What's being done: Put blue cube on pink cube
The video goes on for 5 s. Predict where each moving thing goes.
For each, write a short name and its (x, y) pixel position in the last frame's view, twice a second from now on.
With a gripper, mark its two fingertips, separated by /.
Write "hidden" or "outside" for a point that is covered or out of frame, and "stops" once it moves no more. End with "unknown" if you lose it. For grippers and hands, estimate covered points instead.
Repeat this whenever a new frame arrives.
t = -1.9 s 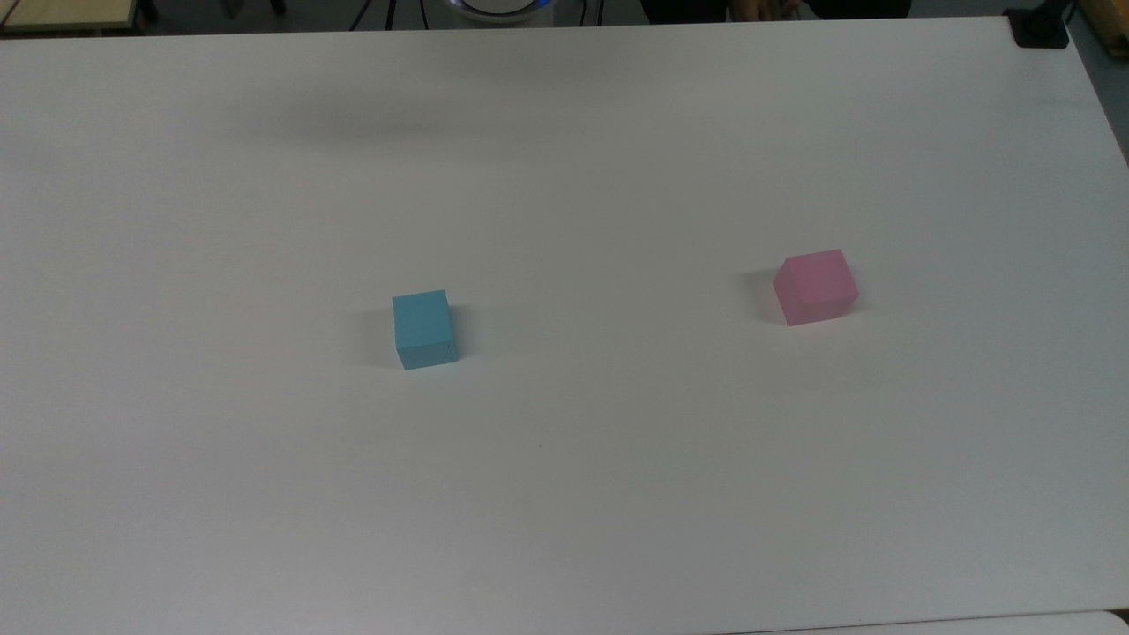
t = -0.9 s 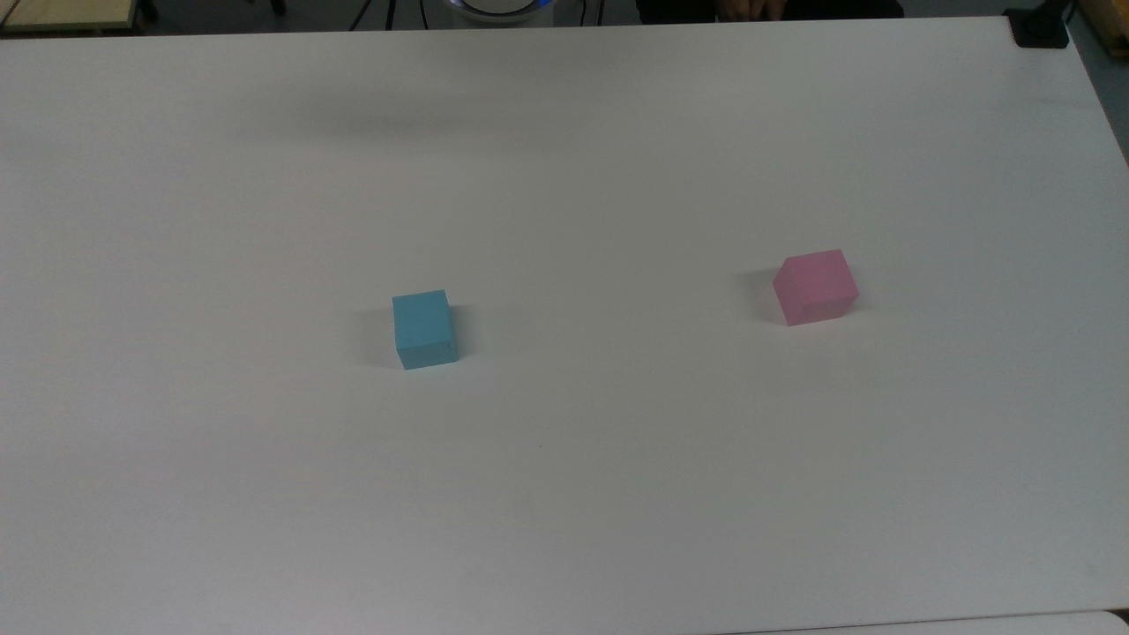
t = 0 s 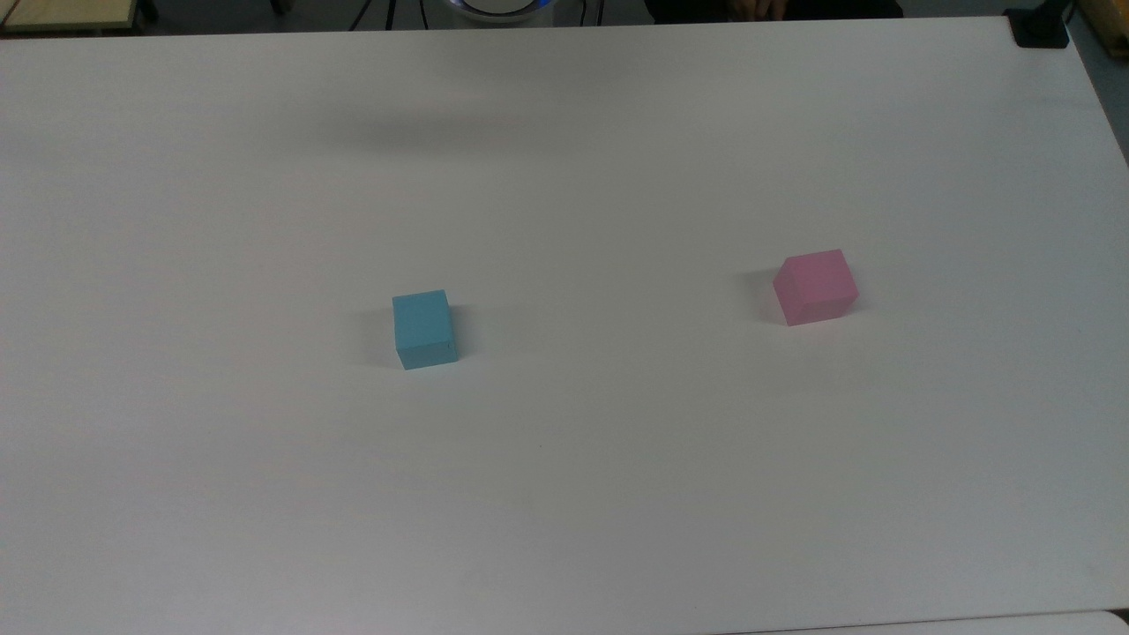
blue cube: (425, 330) (425, 330) (425, 330) (425, 330) (425, 330) (425, 330) (425, 330) (426, 325) (470, 253) (621, 203) (733, 184)
gripper: outside/(287, 5) (244, 83)/(344, 87) (285, 200)/(375, 201) (357, 274)/(442, 272) (406, 303)/(488, 301) (396, 314)/(476, 315) (385, 330)/(462, 333) (403, 329)/(451, 331) (437, 260)/(490, 260) (596, 205)/(650, 202) (712, 181)/(764, 179)

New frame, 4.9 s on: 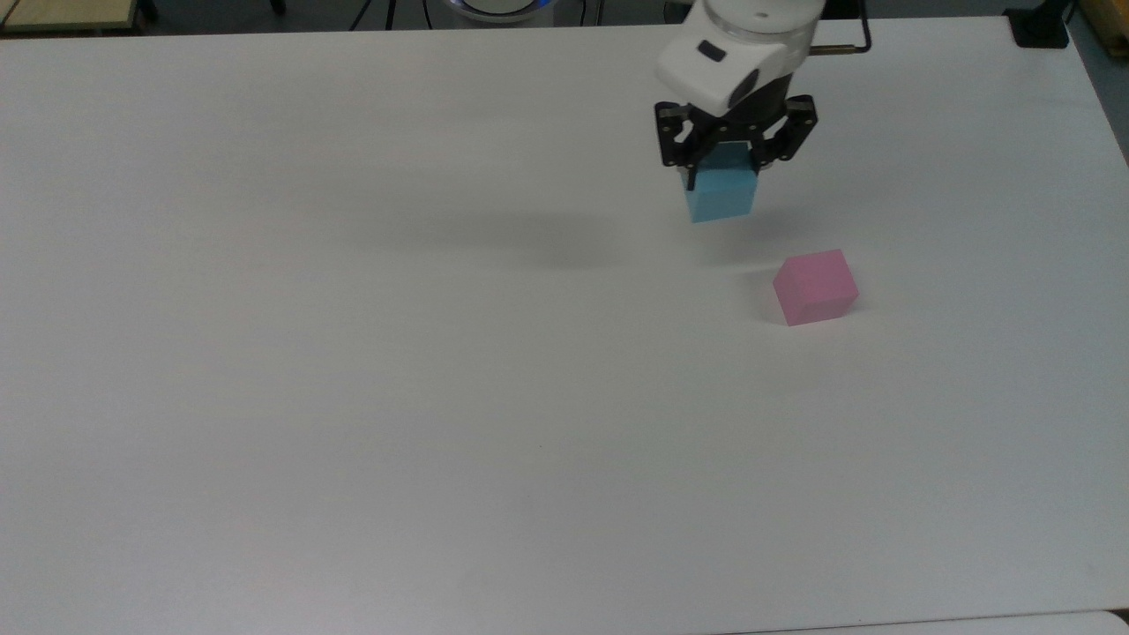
blue cube: (722, 180) (779, 203) (830, 227) (840, 250) (844, 255) stops
gripper: (696, 182)/(749, 180) (769, 199)/(820, 199) (810, 228)/(862, 226) (819, 252)/(870, 250) (824, 258)/(874, 256) (828, 258)/(877, 255) (823, 261)/(871, 259) (815, 263)/(871, 260) (804, 259)/(885, 255) (743, 194)/(831, 199) (607, 118)/(703, 134)

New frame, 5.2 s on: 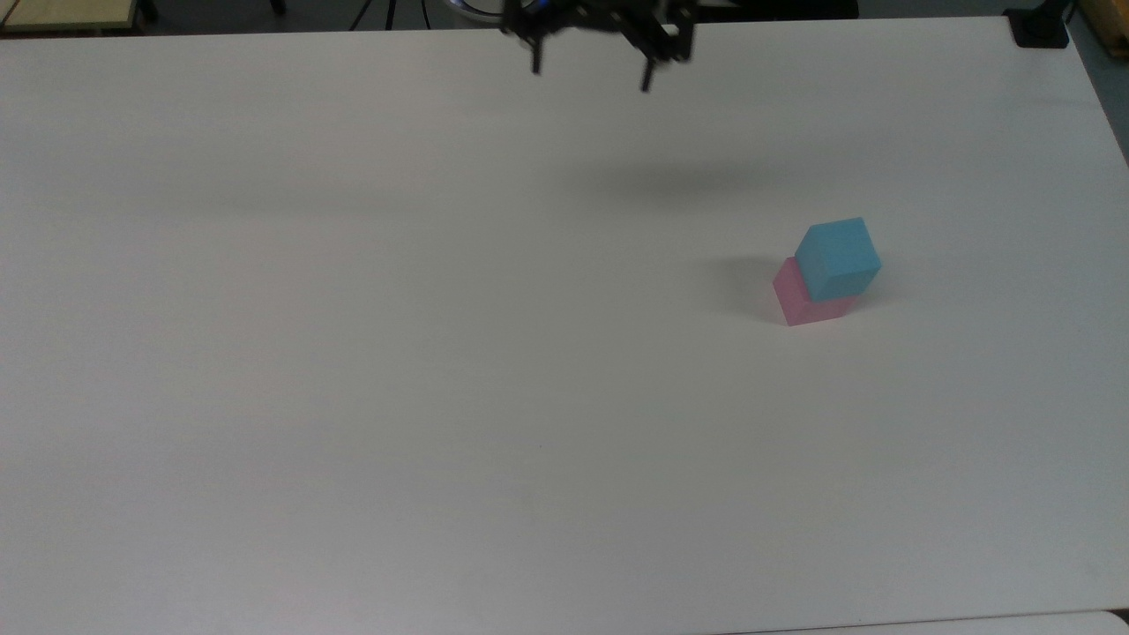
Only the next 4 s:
gripper: (542, 66)/(641, 82) outside outside/(448, 7) outside/(417, 1) outside/(400, 6) (337, 0)/(439, 11) stops

